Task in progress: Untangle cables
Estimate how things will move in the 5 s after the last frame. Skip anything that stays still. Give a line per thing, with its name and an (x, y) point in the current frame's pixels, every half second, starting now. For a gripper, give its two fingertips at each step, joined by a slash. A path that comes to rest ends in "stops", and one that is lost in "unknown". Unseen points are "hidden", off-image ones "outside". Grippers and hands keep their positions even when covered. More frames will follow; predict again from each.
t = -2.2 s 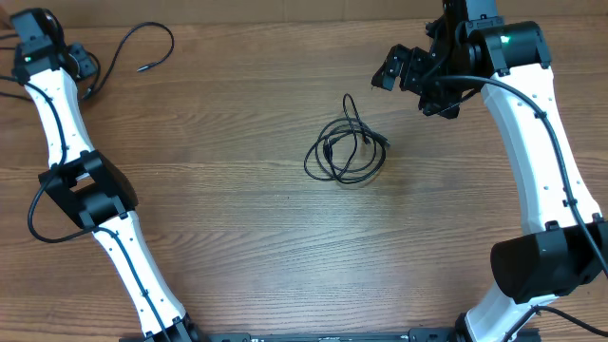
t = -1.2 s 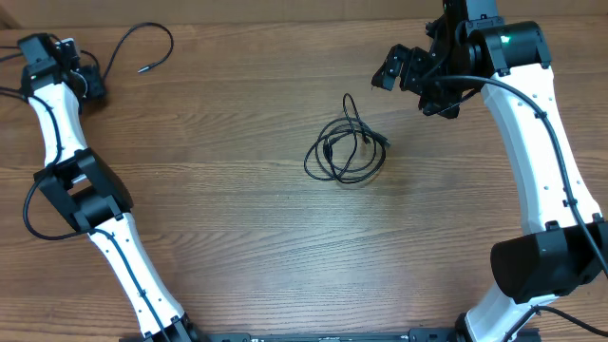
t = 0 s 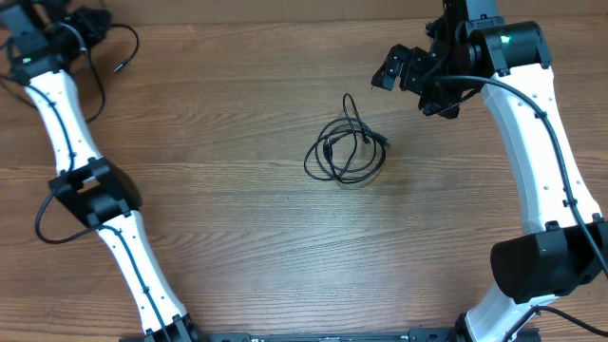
black cable with silver plugs: (68, 68) (100, 61) (106, 62) (102, 61) (99, 61) (99, 61) (97, 60) (89, 58) stops
robot's left gripper: (113, 13)/(113, 13) (182, 33)/(182, 33) (168, 47)/(182, 36) (120, 41)/(142, 17) (67, 131)/(92, 97) (60, 132)/(79, 107) (62, 99)/(62, 99) (15, 55)/(29, 43) (34, 66)/(58, 49) (122, 70)/(149, 55) (119, 69)/(153, 50)

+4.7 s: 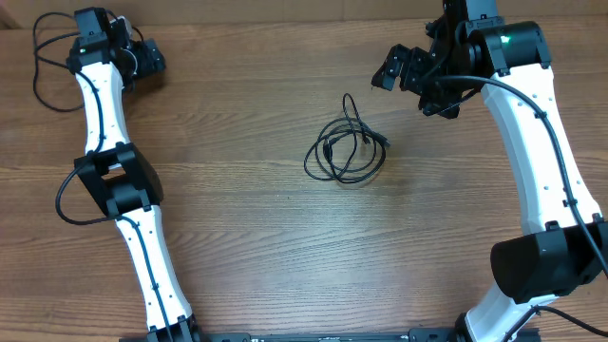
thick black USB cable: (350, 145) (350, 145) (350, 145) (350, 145) (350, 145) (350, 145) (351, 134) (353, 80) (380, 59) (381, 39) (355, 57)
thin black cable: (344, 152) (344, 152) (344, 152) (344, 152) (344, 152) (344, 152) (346, 147) (354, 120) (376, 120) (373, 94) (346, 117)
robot's left gripper: (134, 71)/(162, 58) (110, 53)/(143, 29) (219, 62)/(247, 41) (294, 83)/(334, 77) (335, 112)/(370, 112) (341, 115)/(362, 114) (351, 113)/(352, 113) (357, 64)/(358, 64) outside outside outside
robot's right gripper: (376, 83)/(419, 103) (376, 83)/(419, 103) (376, 83)/(419, 103) (397, 82)/(440, 106) (520, 91)/(560, 127) (526, 91)/(566, 128) stops

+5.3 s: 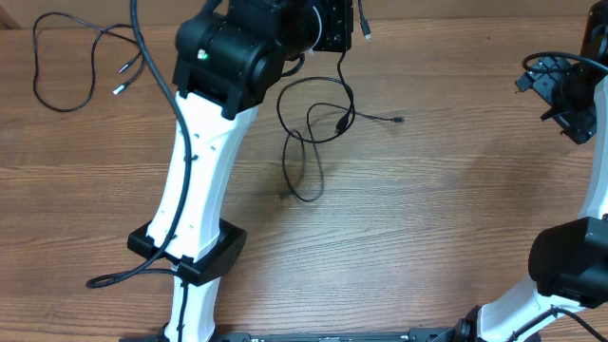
thick black USB cable: (329, 84) (357, 59) (357, 46) (363, 42) (363, 46) (308, 63) (315, 64) (344, 59) (343, 59) (316, 62) (333, 64)
thin black cable: (319, 150) (353, 122) (351, 109) (356, 107) (378, 111) (373, 117) (360, 119) (358, 121) stops
robot's left gripper: (344, 11)/(345, 11) outside outside outside outside outside outside outside outside outside outside
robot's right gripper: (526, 91)/(566, 128) (490, 71)/(519, 112) (354, 61)/(388, 84) (368, 52)/(399, 78) (391, 83)/(416, 103) (422, 87)/(448, 112) (356, 62)/(389, 82) (331, 59)/(359, 65) (329, 52)/(331, 52) (320, 61)/(320, 61) (308, 56)/(340, 57)

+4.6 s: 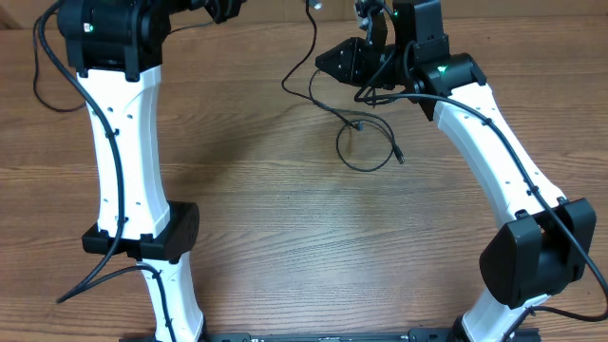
thick black USB cable: (310, 63) (338, 65) (334, 69) (315, 66) (307, 74) (313, 81) (317, 80) (304, 92) (298, 95) (301, 90) (308, 91)
thin black cable: (355, 123) (355, 123) (355, 124) (352, 127) (346, 133) (342, 136) stops
robot's left gripper: outside outside outside outside (183, 28)/(204, 10) (264, 45)/(289, 45) (287, 51)/(307, 60) (283, 49)/(304, 63) (296, 56)/(306, 66) (304, 63)/(304, 63) (309, 63)/(309, 63)
robot's right gripper: (320, 63)/(322, 63) (302, 55)/(336, 53) (321, 46)/(321, 46) (304, 67)/(304, 67) (295, 76)/(295, 76) (316, 52)/(316, 52) (321, 43)/(321, 43) (313, 49)/(313, 49) (311, 50)/(311, 50) (318, 42)/(319, 48) (374, 13)/(390, 53)

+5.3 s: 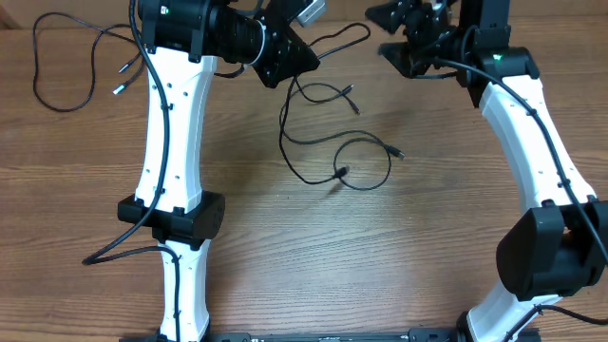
thick black USB cable: (317, 91) (330, 101) (335, 92) (338, 79) (341, 69) (345, 73) (343, 75) (339, 76) (344, 86) (360, 96) (362, 99)
robot's left gripper: (318, 64)/(318, 64) (335, 64)/(335, 64) (338, 64)/(338, 64) (324, 36)/(324, 37) (320, 2)/(320, 2) outside outside (347, 3)/(347, 3) (347, 4)/(347, 4) (311, 34)/(326, 25) (325, 37)/(345, 36)
robot's right gripper: (367, 17)/(378, 46) (362, 21)/(371, 45) (362, 36)/(366, 47) (373, 37)/(397, 65) (402, 60)/(435, 82) (374, 53)/(397, 57) (356, 29)/(375, 31) (358, 19)/(369, 21) (355, 22)/(355, 22) (355, 35)/(355, 35) (355, 38)/(355, 38)

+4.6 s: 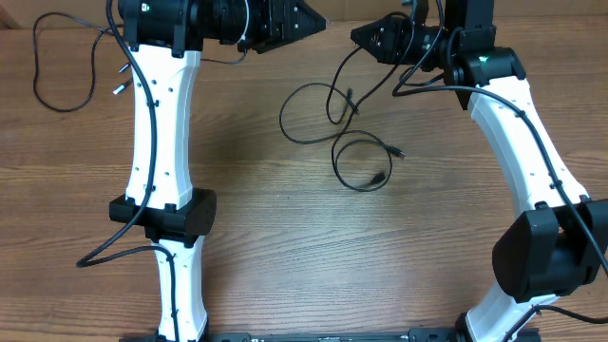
thick black USB cable: (365, 97) (362, 99) (357, 101) (351, 106) (357, 130) (366, 159) (371, 173) (362, 172) (357, 163) (355, 157) (358, 156)
robot's left gripper: (306, 33)/(324, 24) (336, 41)/(356, 43) (371, 62)/(392, 75) (374, 48)/(390, 59) (340, 41)/(360, 47) (330, 38)/(357, 45) (321, 44)/(350, 51) (322, 54)/(351, 59) (326, 60)/(354, 66) (334, 74)/(361, 83) (342, 75)/(369, 85)
robot's right gripper: (355, 36)/(355, 36) (357, 38)/(357, 38) (364, 37)/(364, 37) (359, 39)/(359, 39) (388, 69)/(388, 69) (399, 101)/(399, 101) (433, 117)/(437, 118) (394, 123)/(433, 129) (388, 133)/(437, 135) (420, 90)/(470, 100) (412, 92)/(462, 100)

